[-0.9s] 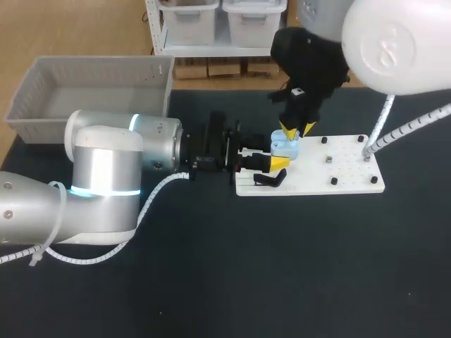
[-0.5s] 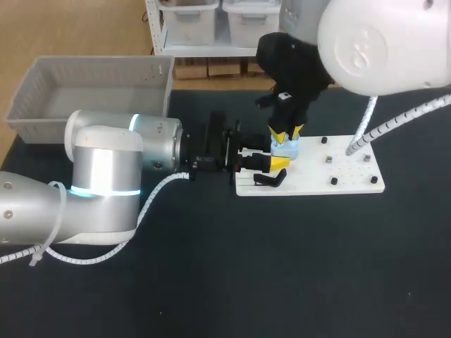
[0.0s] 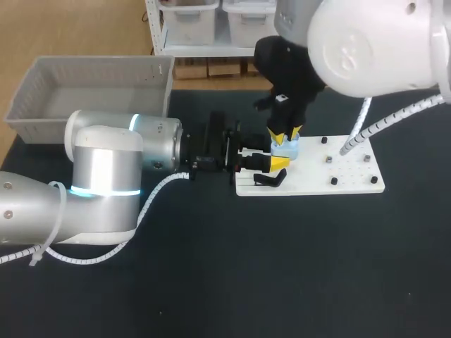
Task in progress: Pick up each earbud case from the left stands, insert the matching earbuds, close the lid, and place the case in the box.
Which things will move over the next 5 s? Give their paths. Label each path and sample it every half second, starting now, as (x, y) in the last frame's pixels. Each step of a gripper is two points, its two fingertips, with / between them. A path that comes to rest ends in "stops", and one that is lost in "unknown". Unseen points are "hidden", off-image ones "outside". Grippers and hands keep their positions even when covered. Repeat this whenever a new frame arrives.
light blue earbud case: (285, 146) (285, 146) (285, 146) (286, 146) (286, 146) (286, 146) (285, 146) (281, 142) (276, 138) (272, 134) (197, 83)
robot's left gripper: (289, 149)/(289, 159) (289, 149)/(289, 159) (289, 149)/(289, 159) (289, 149)/(289, 159) (289, 149)/(289, 159) (289, 149)/(289, 159) (289, 149)/(289, 159) (289, 149)/(289, 159) (289, 149)/(289, 159) (277, 134)/(278, 143) (200, 83)/(203, 92)
robot's right gripper: (280, 141)/(287, 138) (280, 142)/(287, 139) (279, 143)/(286, 140) (279, 145)/(286, 142) (270, 143)/(297, 132) (281, 107)/(326, 106) (291, 118)/(335, 121) (291, 133)/(335, 134) (292, 126)/(337, 127) (312, 103)/(359, 103) (319, 113)/(366, 112)

